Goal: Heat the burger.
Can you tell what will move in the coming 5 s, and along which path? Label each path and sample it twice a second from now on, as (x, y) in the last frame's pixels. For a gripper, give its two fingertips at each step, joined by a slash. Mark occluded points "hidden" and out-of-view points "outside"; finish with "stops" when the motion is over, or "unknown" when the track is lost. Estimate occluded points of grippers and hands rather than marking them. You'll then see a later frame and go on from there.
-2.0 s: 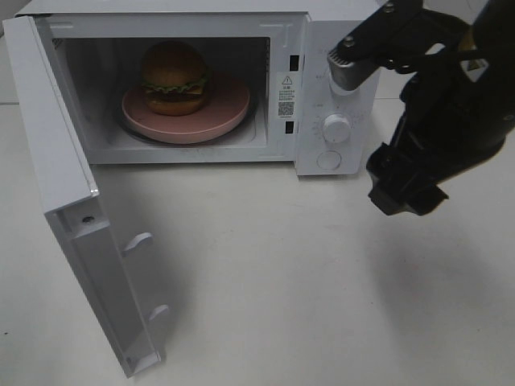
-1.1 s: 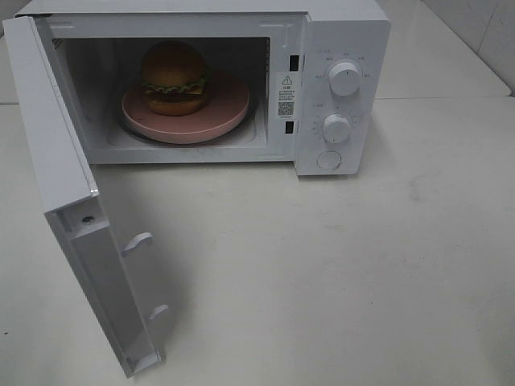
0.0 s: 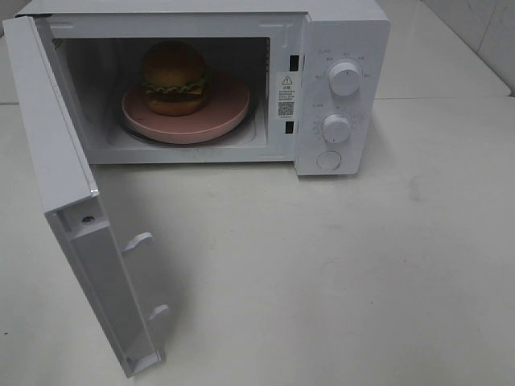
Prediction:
white microwave door: (79, 191) (79, 191) (79, 191) (79, 191) (79, 191) (79, 191) (79, 191) (79, 191) (79, 191) (79, 191) (125, 162)
left gripper: outside outside outside outside outside outside outside outside outside (43, 150)/(48, 158) (92, 145)/(99, 150)

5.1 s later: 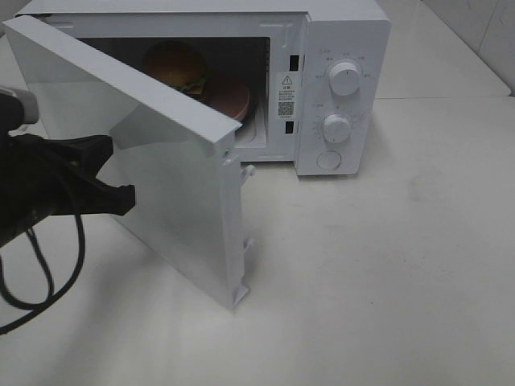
white microwave door: (135, 156) (155, 129) (168, 110) (170, 102) stops
left gripper: (103, 144)/(109, 149) (143, 109)/(152, 112) (178, 85)/(188, 87) (205, 77)/(215, 79) (225, 79)/(235, 80) (298, 121)/(300, 129) (305, 172)/(296, 192) (186, 169)/(178, 189) (32, 145)/(33, 157) outside outside

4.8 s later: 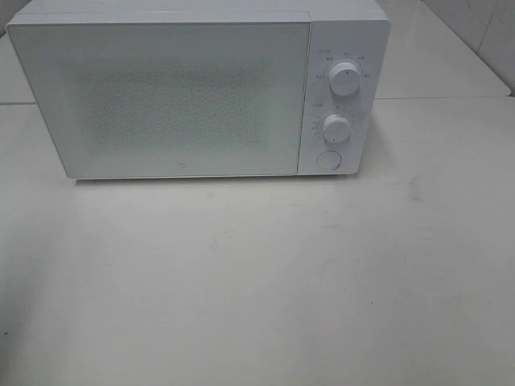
right gripper: outside outside outside outside outside outside outside (476, 108)/(512, 91) (465, 107)/(507, 99) (425, 119)/(480, 120) (380, 125)/(441, 129)

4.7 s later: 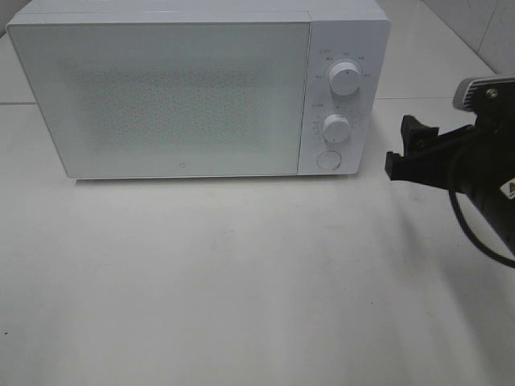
right gripper: (406, 125)/(467, 130) (356, 125)/(418, 128) (315, 126)/(380, 128) (304, 128)/(371, 129) (307, 128)/(369, 129) (314, 127)/(360, 128) (321, 127)/(352, 128) (323, 125)/(349, 130) (327, 120)/(346, 136) (334, 117)/(340, 139) (340, 116)/(333, 140)

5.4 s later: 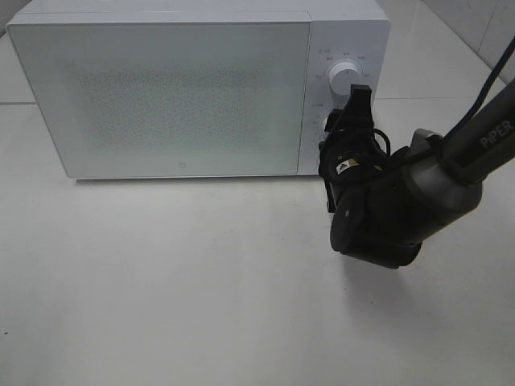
right gripper: (339, 116)/(333, 140) (334, 115)/(336, 143) (328, 113)/(337, 165) (318, 137)/(322, 172) (348, 168)/(341, 202) outside outside outside outside outside outside

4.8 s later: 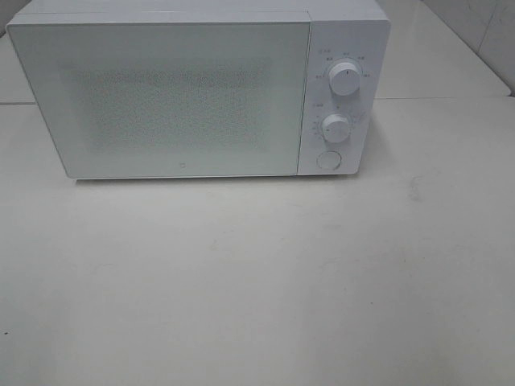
right gripper: outside outside (468, 89)/(473, 77) (417, 90)/(422, 79) (370, 121)/(376, 112) (353, 150)/(359, 150) (358, 152)/(363, 168) (364, 154)/(368, 186) (364, 172)/(366, 193) (348, 182)/(350, 191) (333, 172)/(335, 180)

